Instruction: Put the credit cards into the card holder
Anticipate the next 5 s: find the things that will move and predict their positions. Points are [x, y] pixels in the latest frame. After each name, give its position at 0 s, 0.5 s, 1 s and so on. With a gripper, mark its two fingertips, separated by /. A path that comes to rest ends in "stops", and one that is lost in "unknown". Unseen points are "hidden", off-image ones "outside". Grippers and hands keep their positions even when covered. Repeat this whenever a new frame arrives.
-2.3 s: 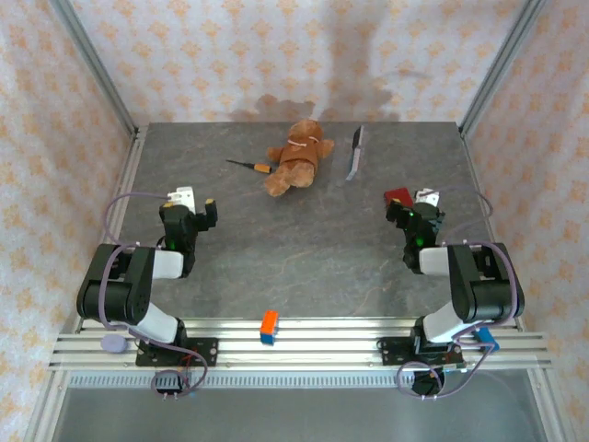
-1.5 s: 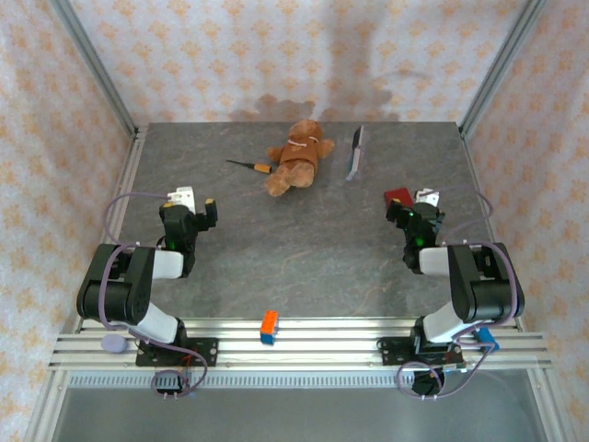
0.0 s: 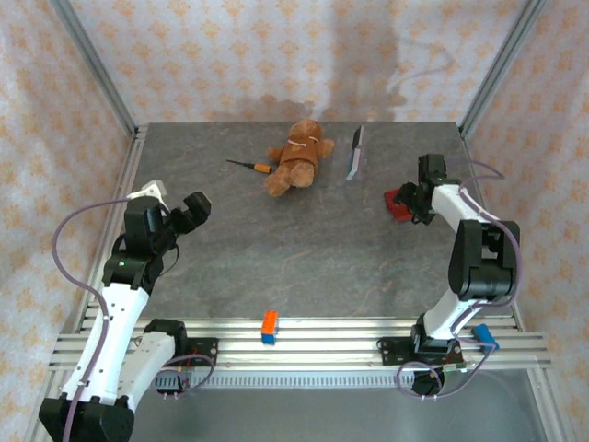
red card holder wallet: [399, 203] [397, 204] [385, 208] [374, 215] [369, 219] [360, 219] [328, 226] [296, 232] [271, 237] hidden hidden
robot's left gripper: [175, 214]/[202, 198] [195, 233]/[222, 220] [196, 234]/[222, 220] [210, 246]/[234, 233] [228, 253]/[252, 242] [238, 251]/[262, 242] [261, 250]/[276, 241] [266, 248]/[279, 241] [257, 244]/[257, 244] [241, 257]/[241, 257] [241, 254]/[255, 258]
robot's right gripper: [401, 202]/[419, 215] [396, 201]/[414, 207] [393, 207]/[398, 208] [380, 228]/[381, 228] [375, 223]/[386, 228] [373, 223]/[373, 223] [313, 243]/[313, 243] [292, 236]/[292, 236] [290, 235]/[301, 237] [362, 175]/[375, 179] [364, 163]/[371, 166]

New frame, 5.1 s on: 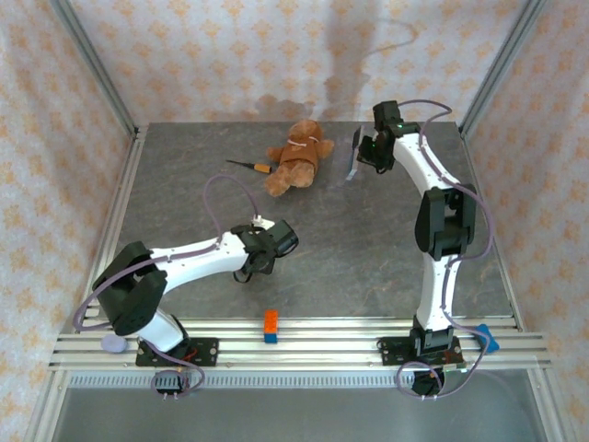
red card holder wallet: hidden [259, 257] [259, 257] [259, 257] [259, 257] [259, 257] [260, 256] [261, 255] [261, 256] [266, 245] [272, 246]
clear acrylic card stand: [350, 153] [349, 153] [351, 164] [356, 197] [335, 224] [323, 214] stops
teal credit card: [352, 162] [352, 162] [354, 173] [362, 204] [346, 227] [337, 217] [339, 217] [339, 217] [339, 217] hidden [339, 217]
plain black credit card: [356, 138] [356, 138] [357, 147] [364, 176] [332, 200] [318, 192] stops
robot's left gripper: [244, 254]/[260, 258] [248, 249]/[267, 252] [228, 243]/[248, 243] [233, 244]/[253, 245] [243, 250]/[262, 249] [237, 253]/[257, 250] [247, 256]/[260, 254] [240, 254]/[254, 252] [249, 258]/[251, 258] [254, 247]/[254, 247] [262, 247]/[262, 247]
robot's right gripper: [362, 160]/[369, 162] [363, 168]/[367, 169] [364, 171]/[364, 171] [377, 214]/[377, 214] [365, 228]/[365, 228] [354, 215]/[358, 214] [372, 196]/[380, 195] [360, 212]/[369, 213] [349, 215]/[359, 216] [302, 243]/[312, 243] [274, 238]/[286, 237]

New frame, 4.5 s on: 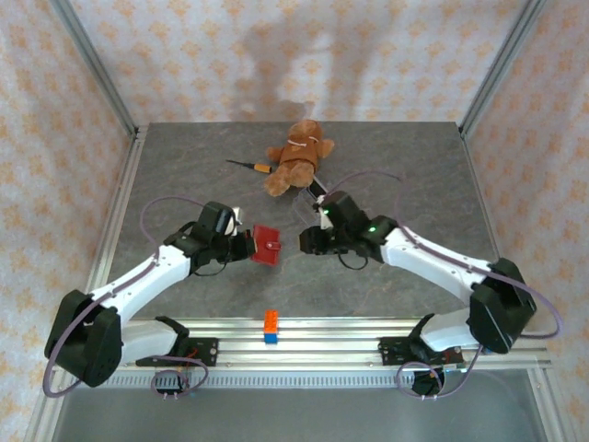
red card holder wallet: [266, 245] [272, 246] [270, 249] [270, 248] [270, 246] [268, 255] [269, 259] [269, 260] [270, 259] [272, 258] [274, 257]
robot's left gripper: [254, 248]/[254, 247] [262, 247]/[262, 247] [261, 247]/[261, 247] [262, 247]/[262, 247] [262, 247]/[262, 247] [256, 257]/[256, 257] [249, 266]/[265, 261] [256, 263]/[274, 256] [258, 260]/[273, 255] [250, 259]/[265, 256] [241, 261]/[258, 257]
robot's right gripper: [303, 243]/[312, 242] [275, 237]/[287, 237] [270, 245]/[282, 244] [272, 253]/[282, 252] [280, 249]/[281, 249] [298, 250]/[298, 250] [290, 251]/[290, 251] [282, 252]/[282, 252] [279, 251]/[279, 251] [285, 251]/[285, 251] [300, 245]/[300, 245]

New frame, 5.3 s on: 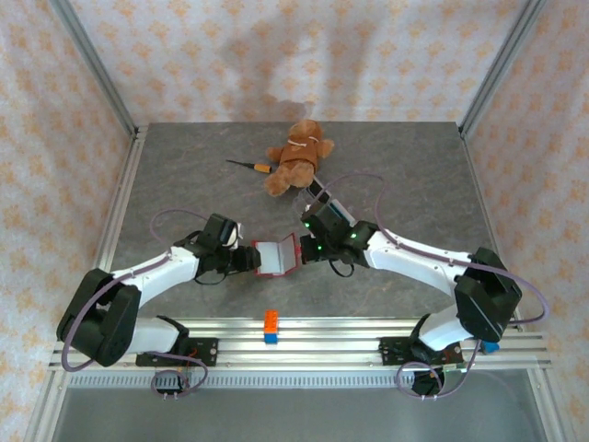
teal credit card: [339, 217] [339, 217] [339, 217] [339, 217] [339, 217] hidden [339, 217] [339, 217] [339, 217] [342, 217] [314, 225]
robot's left gripper: [245, 265]/[259, 262] [260, 258]/[263, 257] [254, 260]/[261, 257] [257, 258]/[257, 257] [245, 263]/[247, 263] [264, 243]/[268, 243] [263, 260]/[264, 260] [261, 256]/[264, 256] [263, 251]/[268, 251] stops
robot's right gripper: [306, 248]/[306, 248] [306, 255]/[306, 255] [304, 256]/[304, 256] [306, 258]/[306, 258] [303, 254]/[310, 253] [312, 235]/[328, 232] [342, 202]/[361, 199] [339, 214]/[363, 204] [335, 215]/[358, 201] [342, 211]/[363, 197] [350, 201]/[360, 194]

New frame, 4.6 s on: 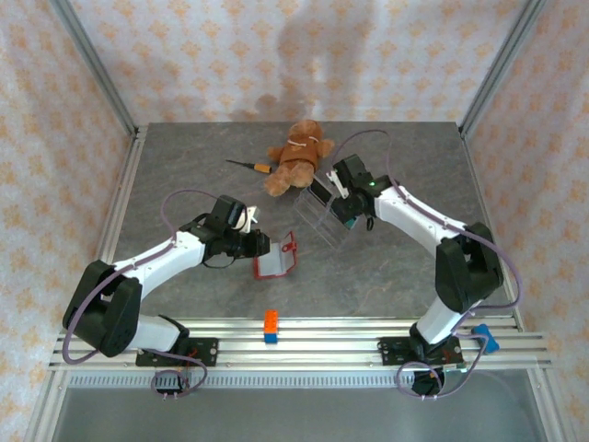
clear acrylic card stand: [327, 212] [328, 212] [329, 212] [329, 212] [329, 212] [329, 211] [335, 211] [356, 213] [357, 215] [359, 218] [360, 221]
teal credit card: [343, 216] [306, 228] [292, 232] stops
black patterned credit card: hidden [346, 213] [346, 213] [346, 213] [346, 213] [346, 213] [348, 216] [356, 225] [358, 227] [360, 228] hidden
plain black credit card: [320, 192] [321, 192] [321, 192] [321, 192] [321, 192] [322, 191] [331, 191] [358, 195] hidden hidden hidden
robot's right gripper: [344, 209]/[364, 195] [351, 200]/[359, 195] [341, 204]/[356, 196] [337, 203]/[363, 190] [348, 200]/[364, 197] [351, 202]/[360, 201] [359, 207]/[361, 207] [371, 223]/[378, 225] [352, 215]/[380, 213] [360, 226]/[386, 219] [368, 224]/[388, 217]

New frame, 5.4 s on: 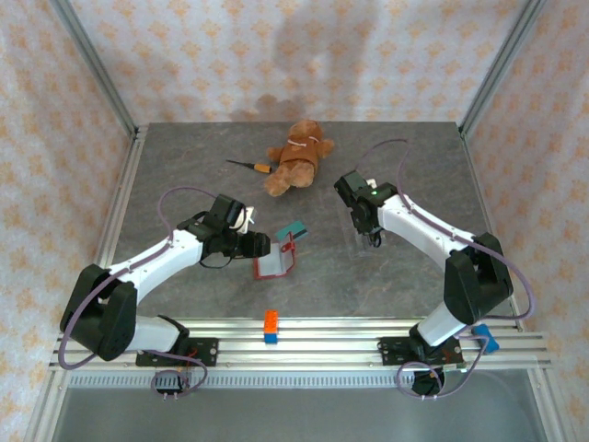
black patterned credit card: hidden hidden hidden [320, 216] [289, 238] [287, 252] [292, 255] [290, 257] [289, 257] [290, 259] [290, 262]
robot's left gripper: [254, 250]/[268, 249] [255, 252]/[269, 251] [254, 251]/[268, 250] [261, 244]/[274, 242] [252, 258]/[263, 256] [252, 264]/[259, 263] stops
robot's right gripper: [375, 222]/[383, 219] [377, 223]/[377, 223] [369, 220]/[369, 220] [341, 210]/[341, 210] [284, 239]/[284, 239] [290, 247]/[290, 247] [298, 254]/[298, 254] [299, 251]/[299, 251] [297, 254]/[297, 254] stops

